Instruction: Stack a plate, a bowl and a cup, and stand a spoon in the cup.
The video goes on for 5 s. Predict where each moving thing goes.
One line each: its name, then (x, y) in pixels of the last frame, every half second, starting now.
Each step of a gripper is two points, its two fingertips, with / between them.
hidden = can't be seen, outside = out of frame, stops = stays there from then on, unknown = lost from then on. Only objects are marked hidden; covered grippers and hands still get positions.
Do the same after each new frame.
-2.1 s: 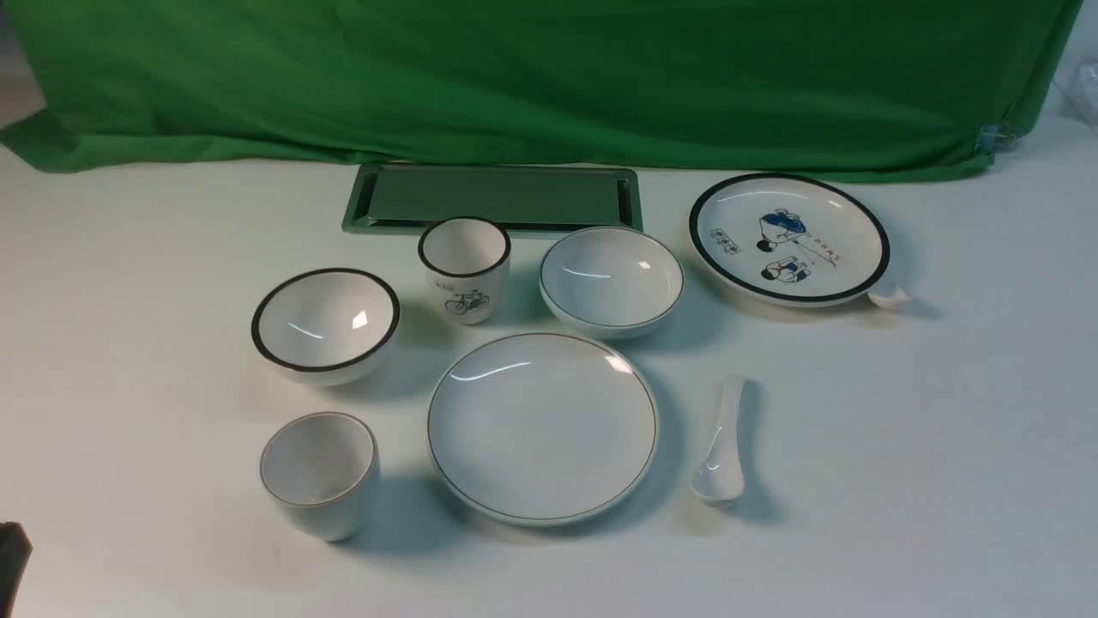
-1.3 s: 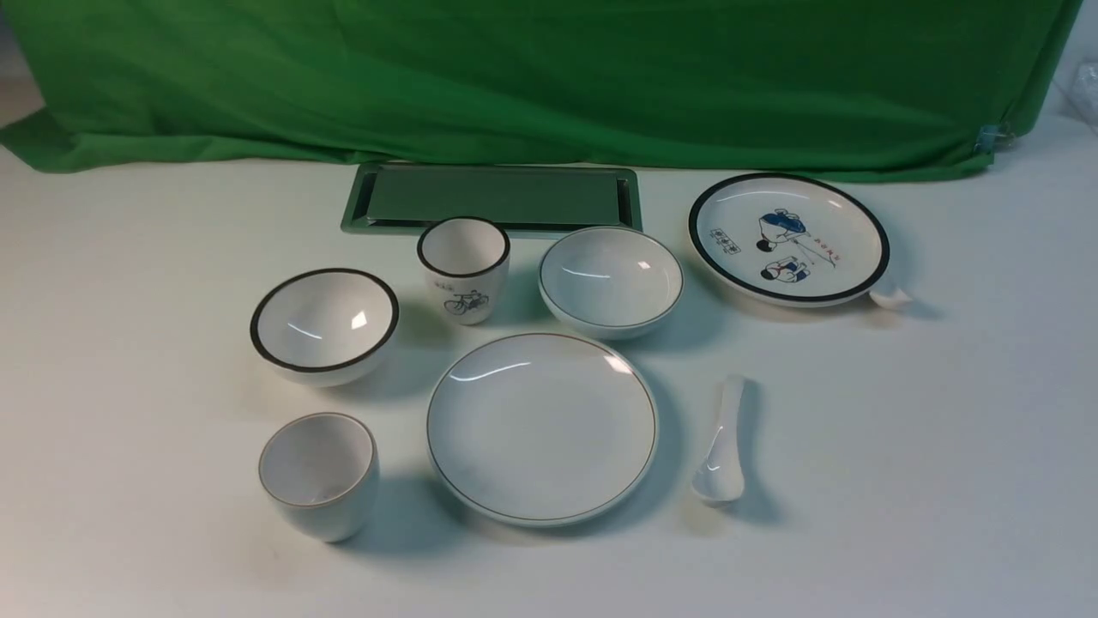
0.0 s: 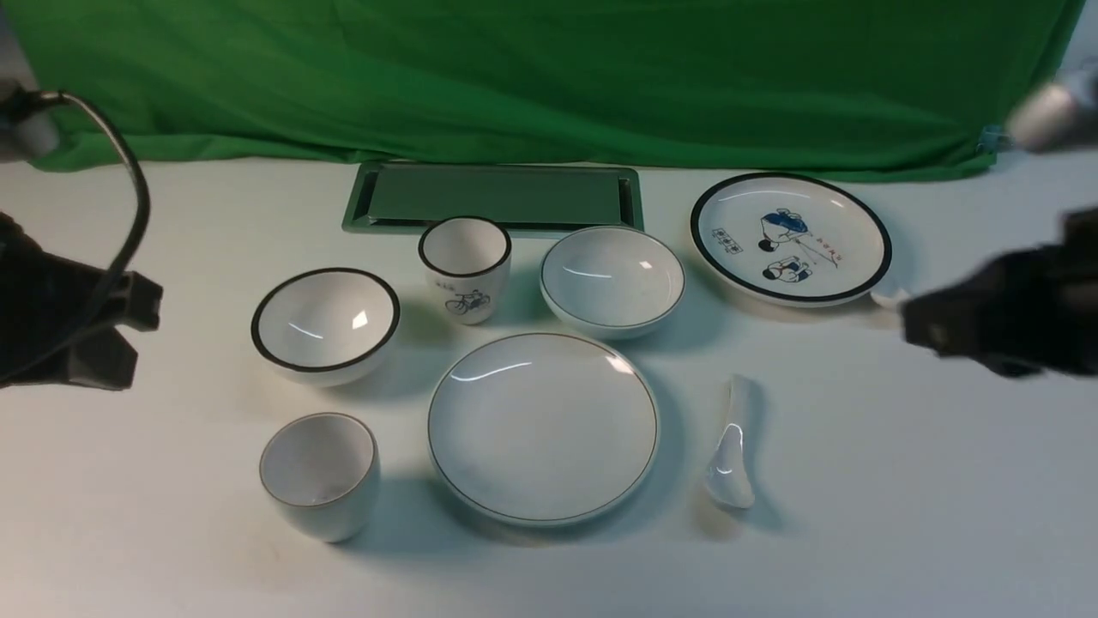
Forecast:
white bowl with thin rim: (611, 282) (611, 282) (611, 282) (609, 262) (590, 267) (555, 347) (540, 397) (541, 408) stops
plain white cup: (319, 475) (319, 475) (319, 475) (319, 475) (319, 475) (319, 475) (319, 475) (319, 475) (328, 473) (390, 447) (482, 406)
robot's left gripper: (121, 363)/(122, 363) (121, 368)/(122, 368) (122, 362)/(122, 362) (122, 358)/(123, 358) (123, 358)/(124, 358) (123, 358)/(124, 358) (139, 318)/(151, 317) (232, 390)/(288, 396) (282, 456)/(331, 460) (358, 344)/(364, 344) (506, 374)/(511, 375)
robot's right gripper: (928, 311)/(935, 310) (687, 222)/(704, 221) (649, 285)/(696, 291) (659, 286)/(669, 288) (679, 199)/(687, 199) (606, 360)/(615, 358) (588, 382)/(601, 380) (629, 289)/(685, 268) (812, 168)/(886, 130) (838, 142)/(916, 104) (859, 156)/(937, 122)

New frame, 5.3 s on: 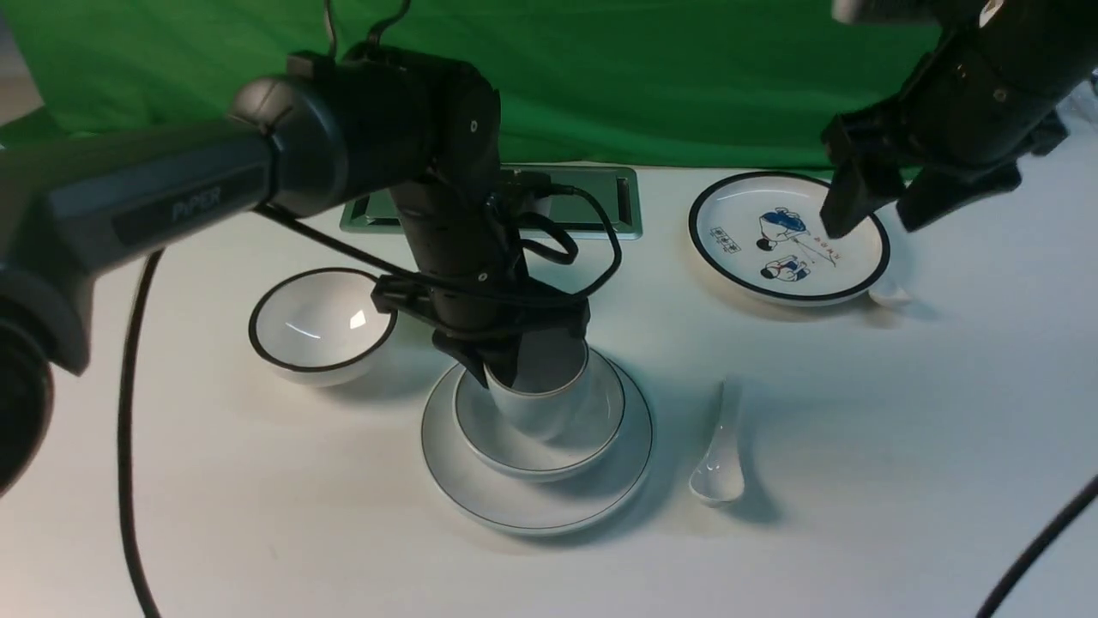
white ceramic spoon: (719, 443) (722, 445) (739, 426) (630, 326) (530, 279) (534, 333) stops
robot's left gripper: (506, 380)/(511, 381) (492, 354)/(545, 361) (495, 185)/(496, 185) (233, 151)/(233, 151) (162, 202)/(162, 202) (164, 192)/(165, 192) (69, 192)/(70, 192) (45, 487)/(46, 487) (79, 512)/(79, 512) (63, 508)/(63, 508) outside
robot's right gripper: (830, 220)/(899, 216) (724, 372)/(788, 368) (720, 427)/(743, 425) (635, 154)/(645, 153) (508, 228)/(518, 223) (514, 297)/(552, 270) (848, 67)/(853, 64) outside outside outside outside

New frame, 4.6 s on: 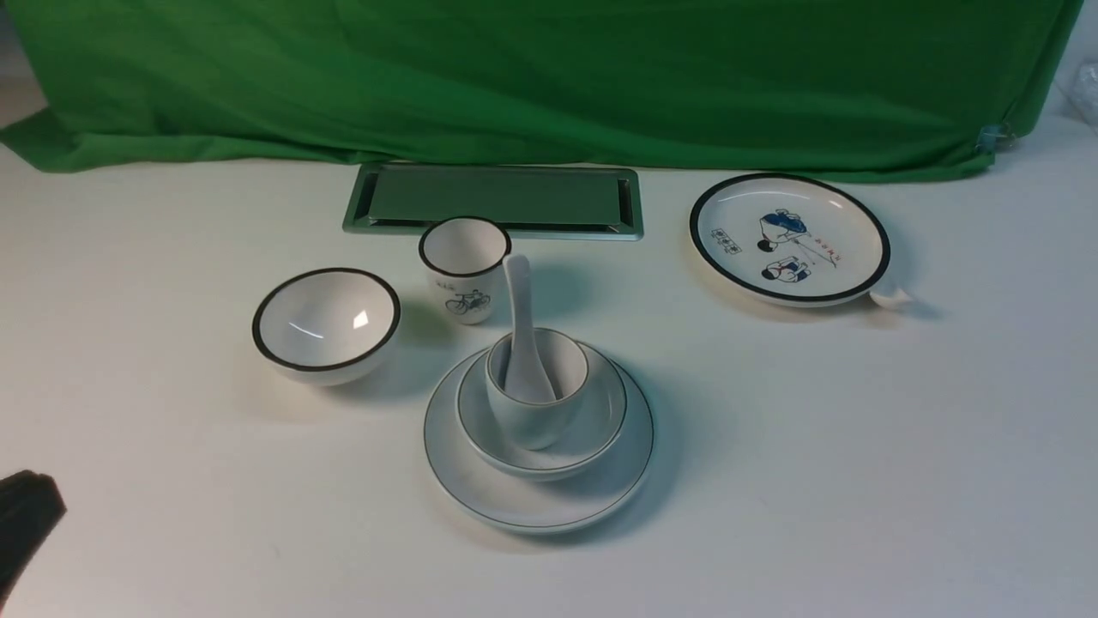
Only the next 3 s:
robot's left gripper: (41, 499)/(41, 500) outside (9, 547)/(10, 547) stops

